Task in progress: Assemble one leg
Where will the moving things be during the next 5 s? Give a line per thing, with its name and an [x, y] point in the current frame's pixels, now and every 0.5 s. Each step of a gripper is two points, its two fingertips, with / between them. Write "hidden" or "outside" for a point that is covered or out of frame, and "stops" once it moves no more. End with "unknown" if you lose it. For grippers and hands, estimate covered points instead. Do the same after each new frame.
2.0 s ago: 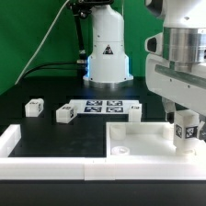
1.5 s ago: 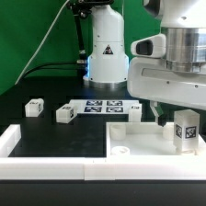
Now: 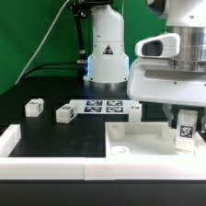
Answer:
gripper: [177, 128]/[195, 130] [174, 128]/[188, 133] [177, 127]/[187, 134] [176, 125]/outside [169, 129]/outside [170, 130]/[204, 129] [179, 130]/[196, 130] [179, 129]/[196, 133] [179, 128]/[190, 134] [177, 127]/[190, 136] [170, 126]/outside

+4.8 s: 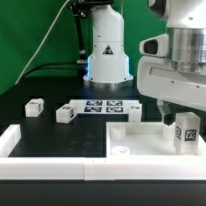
gripper: [171, 125]/[202, 136] [170, 127]/outside [174, 130]/[200, 130] [177, 129]/[195, 131] [181, 128]/[194, 134] [181, 127]/[192, 135] [174, 126]/[204, 138] [170, 129]/outside [169, 131]/[202, 132] [177, 131]/[194, 132] [177, 130]/[194, 134]

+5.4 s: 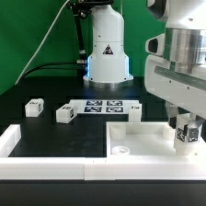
white table leg with markers: [187, 135] [187, 135] [187, 135] [187, 135] [187, 135] [187, 135] [173, 132] [172, 133] [174, 132] stops
white square tabletop: [155, 144] [155, 144] [155, 144] [155, 143] [154, 143] [154, 142] [139, 136] [140, 139] [142, 139] stops
gripper: [177, 128]/[188, 134] [179, 127]/[182, 134] [177, 124]/[189, 139] [168, 126]/[201, 137] [167, 127]/outside [178, 129]/[196, 130] [168, 126]/[184, 130] [155, 122]/[174, 132] [151, 120]/[179, 134] stops

